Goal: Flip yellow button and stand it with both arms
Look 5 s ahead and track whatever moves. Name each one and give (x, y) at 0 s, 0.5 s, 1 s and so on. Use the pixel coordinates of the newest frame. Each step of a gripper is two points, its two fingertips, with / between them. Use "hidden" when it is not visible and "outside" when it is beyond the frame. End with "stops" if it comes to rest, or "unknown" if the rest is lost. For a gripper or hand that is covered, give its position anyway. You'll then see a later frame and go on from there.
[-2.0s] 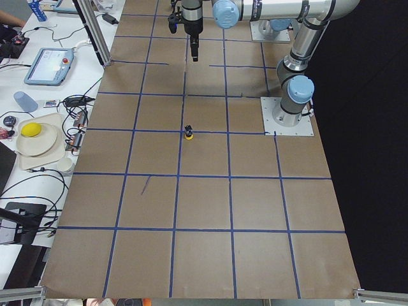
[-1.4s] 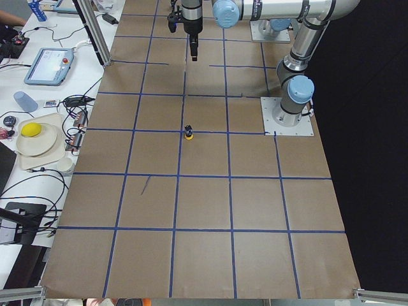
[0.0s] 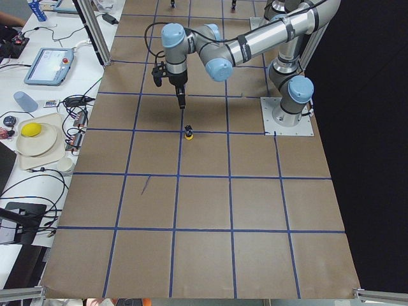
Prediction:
yellow push button with black body: (189, 133) (189, 133) (189, 133) (189, 133) (189, 133) (189, 133) (186, 123) (183, 108) (180, 93) hidden hidden
left gripper: (182, 108)/(182, 103) (185, 119)/(185, 113) (188, 131)/(188, 124) (189, 136)/(189, 130) (189, 136)/(189, 131) (189, 135)/(189, 132) (187, 125)/(187, 122) (184, 110)/(184, 106) (181, 94)/(181, 91) (182, 69)/(182, 67) (184, 43)/(183, 41)

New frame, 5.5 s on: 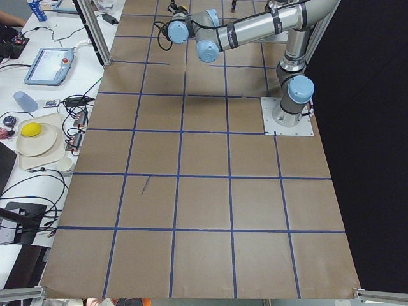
left gripper: (186, 17)/(184, 15) (189, 14)/(188, 12) (193, 10)/(191, 9) (197, 6)/(194, 6) (197, 5)/(194, 5) (197, 5)/(194, 5) (198, 4)/(194, 4) (198, 4)/(194, 4) (199, 3)/(193, 3) (187, 6)/(183, 4) (178, 15)/(177, 10)

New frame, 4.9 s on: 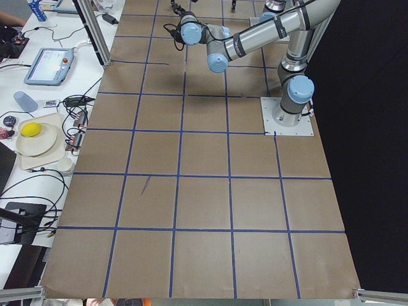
left gripper: (175, 10)/(173, 4) (190, 42)/(190, 38) (188, 56)/(189, 51) (187, 67)/(188, 61) (189, 65)/(190, 59) (188, 63)/(188, 57) (190, 63)/(190, 58) (194, 63)/(194, 59) (193, 63)/(193, 59) stops
right gripper: (195, 2)/(193, 1) (202, 7)/(200, 6) outside outside outside outside outside outside outside outside outside

